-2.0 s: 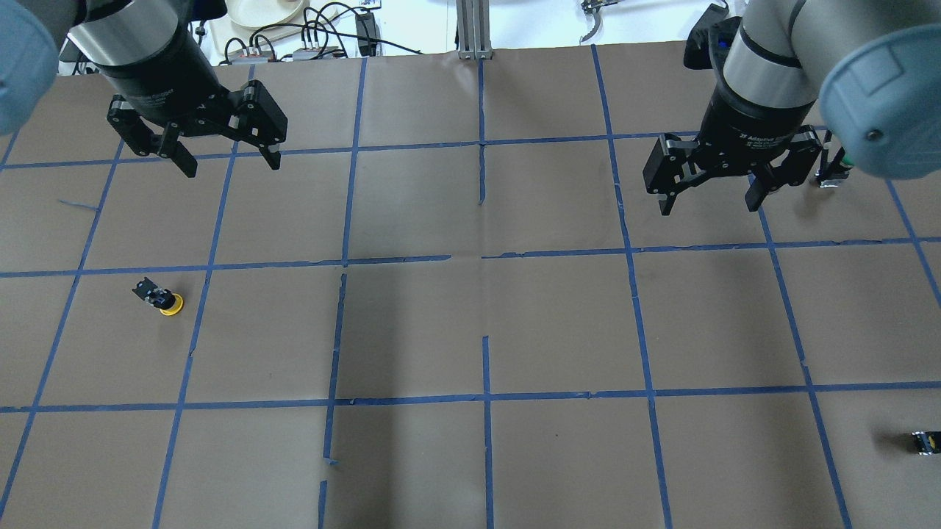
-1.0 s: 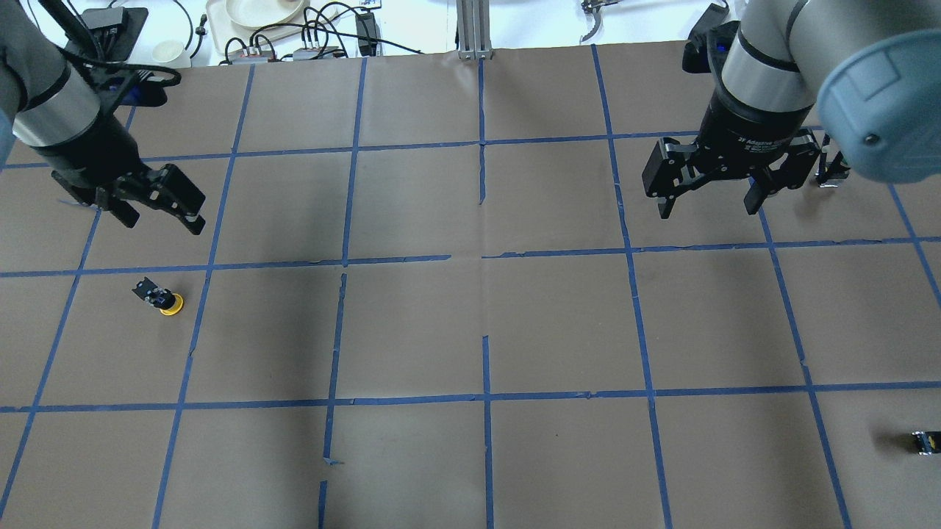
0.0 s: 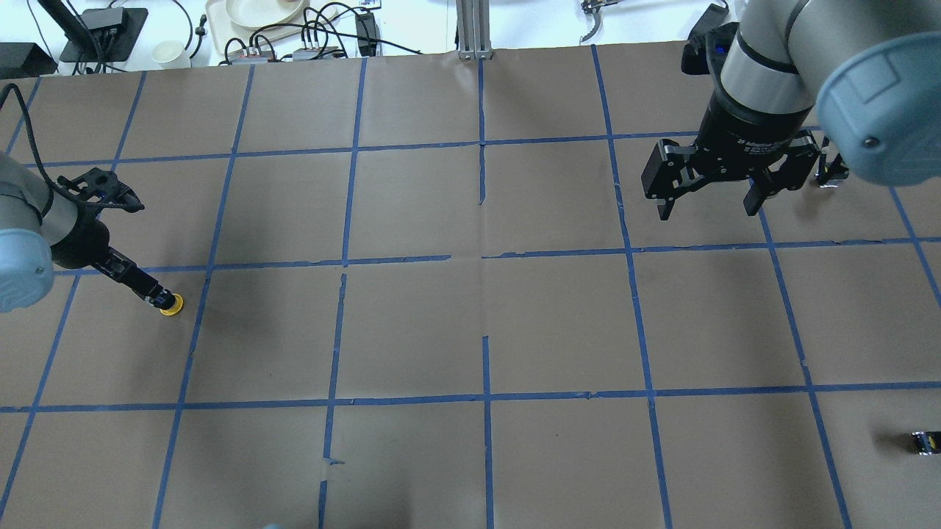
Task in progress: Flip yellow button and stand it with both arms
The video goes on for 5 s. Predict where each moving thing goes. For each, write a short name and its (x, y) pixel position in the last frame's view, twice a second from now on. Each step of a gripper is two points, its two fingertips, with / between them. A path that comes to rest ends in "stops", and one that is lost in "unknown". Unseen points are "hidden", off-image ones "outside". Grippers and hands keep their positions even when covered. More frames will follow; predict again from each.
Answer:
yellow push button: (159, 298) (159, 298) (158, 297) (174, 287) (219, 263) (266, 239) (349, 195) (421, 156) (449, 146) (461, 140) (462, 140)
robot's left gripper: (115, 265)/(155, 290) (127, 277)/(160, 302) (131, 282)/(160, 304) (142, 281)/(156, 292) (168, 262)/(182, 271) (245, 239)/(257, 240) (335, 204)/(341, 192) (412, 170)/(414, 148) (444, 160)/(441, 134) (455, 156)/(451, 129) (457, 157)/(453, 130)
robot's right gripper: (666, 214)/(746, 210) (665, 214)/(745, 210) (665, 215)/(745, 211) (668, 215)/(748, 211) (656, 211)/(735, 212) (605, 164)/(672, 206) (571, 118)/(611, 185) (548, 96)/(578, 169) (535, 78)/(552, 153) (517, 76)/(530, 153) (496, 102)/(509, 182)

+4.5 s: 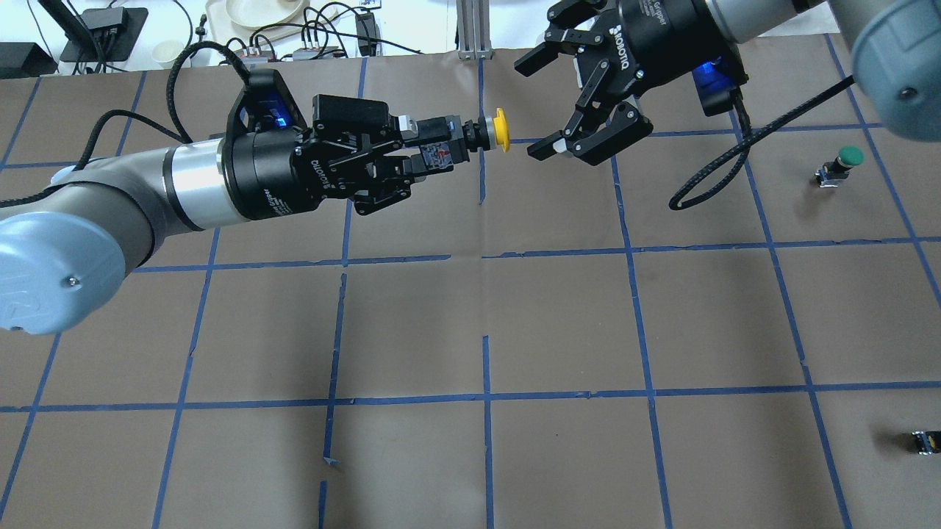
yellow push button: (462, 140) (462, 140) (463, 141) (463, 141) (463, 141) (463, 141) (493, 136) (607, 150) (738, 212) (810, 244) (881, 276)
robot's left gripper: (455, 156)/(451, 130) (457, 157)/(453, 130) (457, 158)/(453, 131) (457, 157)/(453, 130) (457, 157)/(453, 130) (456, 166)/(450, 128) (446, 176)/(436, 111) (415, 210)/(429, 161) (346, 220)/(387, 191) (252, 194)/(314, 183) (216, 175)/(290, 176)
robot's right gripper: (517, 77)/(529, 154) (495, 102)/(509, 182) (494, 100)/(507, 182) (486, 111)/(495, 176) (483, 126)/(488, 164) (484, 124)/(489, 162) (508, 116)/(513, 154) (621, 128)/(633, 162) (748, 193)/(776, 215) (841, 244)/(874, 252) (898, 270)/(926, 263)

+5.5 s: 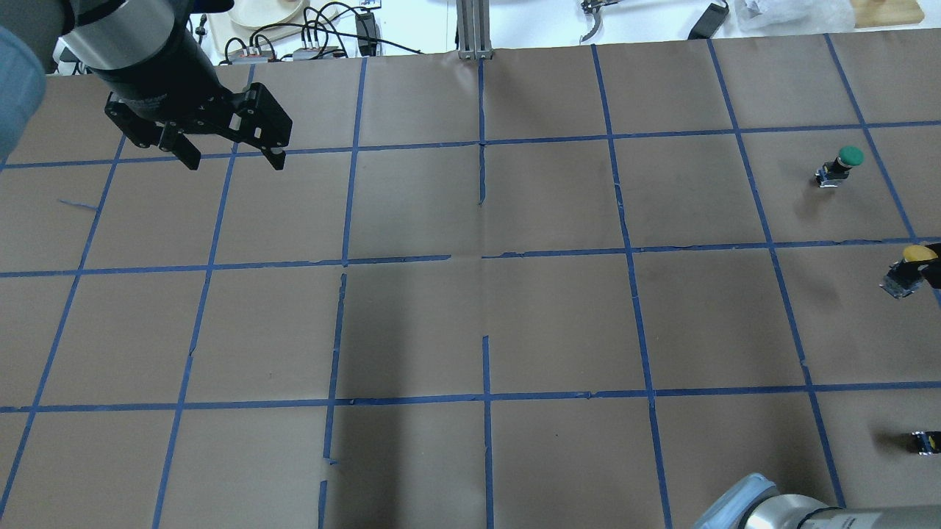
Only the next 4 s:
yellow push button: (907, 272) (893, 254) (876, 263) (879, 278) stops
robot's left gripper: (201, 163)/(278, 162) (178, 180)/(260, 175) stops
robot's right gripper: (914, 266)/(932, 250) (902, 253)/(916, 234) (886, 262)/(899, 243) (889, 278)/(902, 260) (895, 293)/(923, 255) (924, 277)/outside (924, 228)/outside (834, 163)/(912, 157) (716, 162)/(798, 179)

